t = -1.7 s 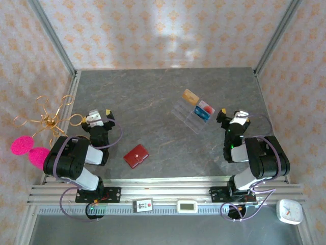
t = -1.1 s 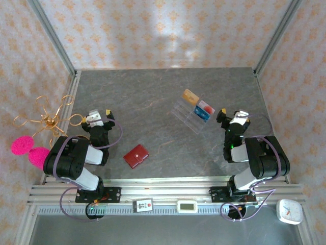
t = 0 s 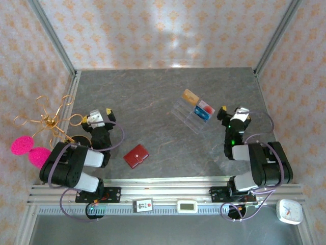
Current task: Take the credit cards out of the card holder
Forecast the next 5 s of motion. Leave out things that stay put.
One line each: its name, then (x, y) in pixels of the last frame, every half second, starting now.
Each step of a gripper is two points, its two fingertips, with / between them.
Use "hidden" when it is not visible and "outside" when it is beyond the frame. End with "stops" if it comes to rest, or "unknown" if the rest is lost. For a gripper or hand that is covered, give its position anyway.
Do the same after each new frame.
gold wine glass rack: (60, 132) (61, 131) (62, 129) (69, 127) (84, 124) (84, 124) (84, 124) (83, 125) (79, 129) (75, 130) (77, 128)
pink wine glass: (34, 153) (37, 151) (40, 149) (49, 148) (69, 146) (69, 146) (69, 146) (67, 146) (54, 146) (46, 144) (50, 142)
robot's left gripper: (88, 116)/(106, 110) (80, 112)/(97, 101) (98, 104)/(111, 96) (119, 109)/(132, 105) (124, 119)/(140, 117) (126, 125)/(137, 124) (130, 133)/(130, 133) (119, 136)/(119, 136) (97, 138)/(97, 138) (89, 138)/(89, 138) (101, 133)/(101, 133)
robot's right gripper: (226, 108)/(243, 114) (231, 98)/(243, 110) (218, 109)/(227, 118) (213, 114)/(222, 123) (212, 114)/(221, 123) (210, 115)/(219, 124) (210, 115)/(219, 124) (210, 113)/(219, 122) (209, 110)/(218, 118) (209, 110)/(218, 118) (205, 111)/(214, 119)

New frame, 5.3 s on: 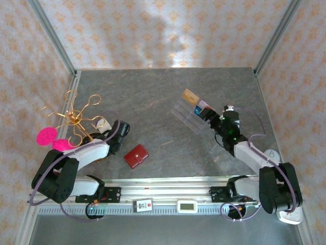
gold wine glass rack: (81, 128) (81, 128) (81, 128) (81, 128) (77, 129) (68, 130) (58, 131) stops
pink wine glass: (57, 144) (55, 144) (55, 145) (55, 145) (50, 146) (40, 147) (30, 149) stops
robot's left gripper: (106, 136)/(113, 130) (121, 136)/(131, 131) (139, 122)/(149, 118) (137, 86)/(150, 85) (127, 85)/(143, 86) (119, 85)/(135, 87) (114, 86)/(131, 88) (118, 88)/(136, 90) (143, 96)/(157, 98) (157, 115)/(169, 116) (153, 120)/(166, 121)
robot's right gripper: (203, 111)/(212, 119) (196, 114)/(206, 121) (174, 127)/(181, 128) (128, 141)/(133, 139) (109, 148)/(113, 147) (101, 147)/(105, 146) (85, 148)/(88, 147) (98, 150)/(103, 148) (145, 129)/(155, 128) (201, 112)/(209, 118) (202, 125)/(209, 130)

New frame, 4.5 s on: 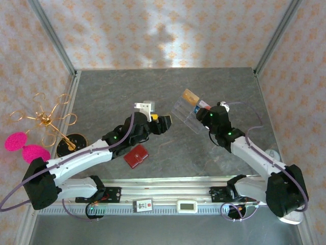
clear acrylic card stand: (193, 112) (193, 112) (193, 112) (190, 110) (181, 112) (171, 117) (168, 118) stops
robot's left gripper: (157, 115)/(169, 116) (153, 120)/(166, 121) (153, 121)/(165, 123) (152, 120)/(165, 122) (149, 120)/(162, 121) (145, 121)/(158, 122) (143, 124)/(156, 124) (141, 124)/(154, 124) (139, 124)/(153, 124) (136, 123)/(150, 123) (132, 122)/(145, 122)
robot's right gripper: (200, 112)/(209, 117) (202, 125)/(209, 130) (199, 125)/(205, 130) (199, 126)/(202, 128) (195, 125)/(197, 126) (186, 127)/(188, 127) (181, 128)/(189, 128) (185, 136)/(186, 136) (185, 132)/(185, 132) (163, 139)/(171, 137) (140, 151)/(149, 148)

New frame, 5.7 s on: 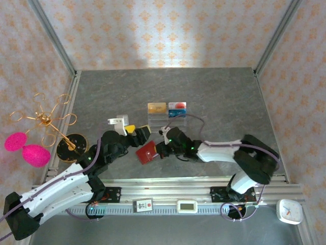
red leather card holder: (147, 153) (156, 143) (158, 145) (160, 142) (156, 141) (153, 139) (150, 136) (147, 133) (150, 136) (161, 149) (161, 156)
robot's left gripper: (134, 126)/(148, 126) (145, 128)/(156, 132) (153, 133)/(159, 139) (156, 136)/(158, 140) (155, 136)/(159, 138) (152, 134)/(153, 134) (146, 129)/(146, 129) (146, 129)/(146, 129) (148, 132)/(149, 131) (150, 146)/(154, 144) (146, 148)/(151, 146)
robot's right gripper: (156, 148)/(156, 148) (164, 141)/(164, 141) (167, 135)/(167, 135) (166, 132)/(166, 132) (164, 134)/(164, 134) (163, 127)/(167, 123) (149, 136)/(157, 131) (152, 133)/(155, 131) (161, 133)/(161, 133) (168, 142)/(168, 142) (166, 151)/(166, 151)

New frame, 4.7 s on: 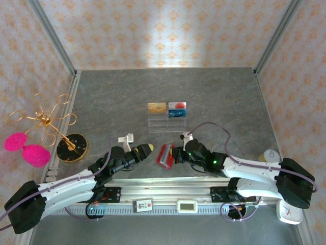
red leather card holder: (166, 156) (157, 156) (159, 158) (160, 159) (161, 160) (161, 161) (158, 160) (153, 158) stops
robot's left gripper: (148, 149)/(152, 146) (147, 146)/(151, 145) (154, 149)/(155, 149) (160, 149)/(161, 149) (167, 154)/(167, 154) (173, 156)/(176, 156) (167, 156)/(170, 155) (155, 140)/(160, 140) (143, 133)/(152, 133) (138, 123)/(147, 124) (137, 125)/(146, 126)
robot's right gripper: (172, 150)/(172, 150) (160, 149)/(160, 149) (168, 154)/(168, 154) (169, 152)/(169, 152) (178, 154)/(186, 154) (173, 155)/(174, 155) (168, 155)/(168, 155) (175, 157)/(175, 157) (159, 148)/(167, 146) (143, 159)/(155, 154) (141, 159)/(154, 153)

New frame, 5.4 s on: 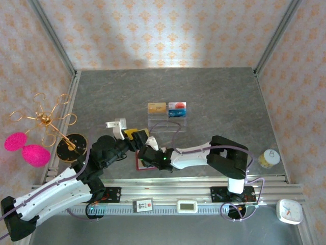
red leather card holder: (152, 159) (157, 161) (164, 159) (164, 157) (166, 158) (167, 160) stops
robot's left gripper: (137, 129)/(147, 130) (145, 144)/(146, 144) (153, 153)/(154, 153) (155, 153)/(155, 153) (155, 153)/(155, 153) (164, 154)/(164, 154) (175, 158)/(178, 158) (163, 156)/(166, 156) (159, 153)/(162, 153) (157, 158)/(158, 158) (155, 159)/(156, 159)
robot's right gripper: (145, 157)/(153, 154) (157, 157)/(157, 157) (162, 152)/(163, 152) (162, 151)/(167, 151) (179, 148)/(186, 148) (168, 141)/(172, 141) (177, 149)/(180, 149) (176, 159)/(178, 159) (174, 157)/(177, 157) (168, 162)/(171, 162) (168, 160)/(168, 160)

